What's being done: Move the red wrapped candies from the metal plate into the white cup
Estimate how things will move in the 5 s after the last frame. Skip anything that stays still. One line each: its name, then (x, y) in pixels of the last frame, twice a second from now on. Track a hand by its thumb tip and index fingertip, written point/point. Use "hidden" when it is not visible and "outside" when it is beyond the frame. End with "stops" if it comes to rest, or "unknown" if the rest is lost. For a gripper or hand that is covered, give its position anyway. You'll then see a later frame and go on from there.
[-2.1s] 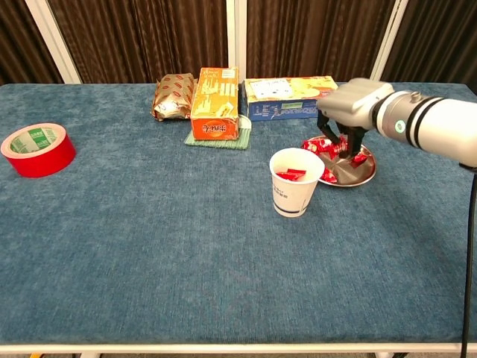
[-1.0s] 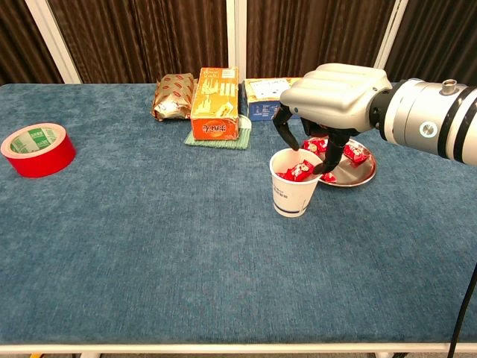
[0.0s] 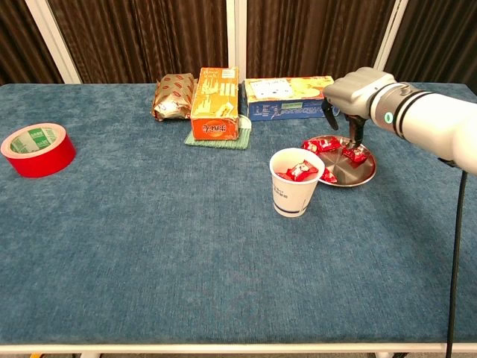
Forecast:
red wrapped candy: (327, 144) (327, 144) (329, 147) (332, 152) (329, 151) (326, 138) (311, 126) (296, 168) (288, 165) stops
robot hand: (350, 147)/(335, 128) (344, 152)/(329, 135) (344, 155)/(328, 140) (347, 156)/(330, 145) (344, 157)/(326, 145) (332, 145)/(325, 132) (318, 135)/(311, 119) (312, 159)/(298, 139) (332, 134)/(310, 111) (327, 146)/(310, 136) (322, 159)/(300, 147)

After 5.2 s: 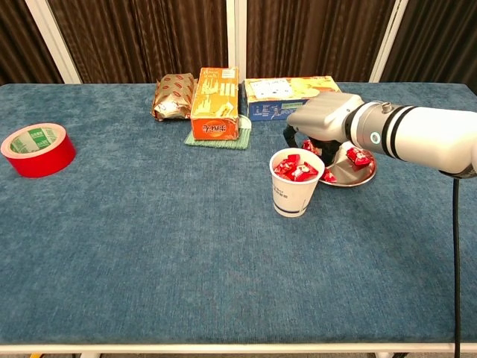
red wrapped candy: hidden (323, 154) (341, 163) (342, 163) (342, 163) (342, 163) (341, 162) (340, 160) (340, 162) (336, 128) (308, 153)
robot hand: (320, 163)/(295, 148) (325, 161)/(305, 148) (344, 160)/(332, 157) (356, 163)/(335, 144) (358, 168)/(343, 147) (356, 172)/(345, 151) (352, 173)/(341, 154) (344, 169)/(332, 154) (344, 171)/(335, 156) (336, 139)/(330, 125) (307, 165)/(300, 149)

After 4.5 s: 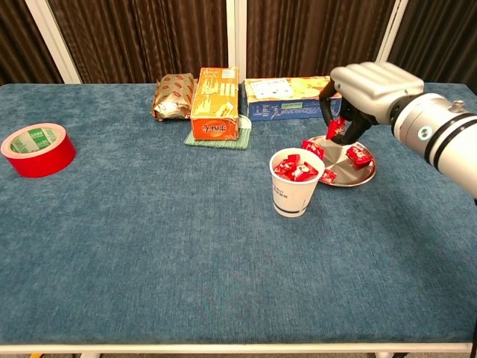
red wrapped candy: (336, 128) (308, 153) (304, 172) stops
red wrapped candy: (313, 148) (313, 148) (313, 148) (313, 148) (313, 148) (313, 148) (312, 149) (312, 150) (313, 147) (310, 132) (303, 135)
robot hand: (336, 139)/(330, 125) (307, 165)/(300, 149) (299, 166)/(288, 142) (352, 143)/(343, 122) (335, 146)/(325, 126) (323, 156)/(309, 133) (322, 157)/(308, 141) (324, 159)/(312, 144) (321, 156)/(313, 142) (314, 143)/(310, 124) (309, 147)/(303, 125)

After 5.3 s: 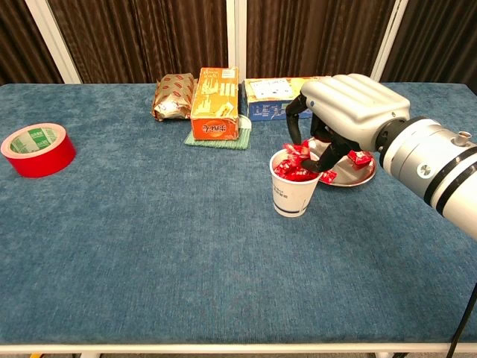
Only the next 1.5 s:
red wrapped candy: (297, 153) (292, 166) stops
robot hand: (306, 164)/(297, 142) (312, 135)/(296, 98) (379, 64)/(364, 25) outside

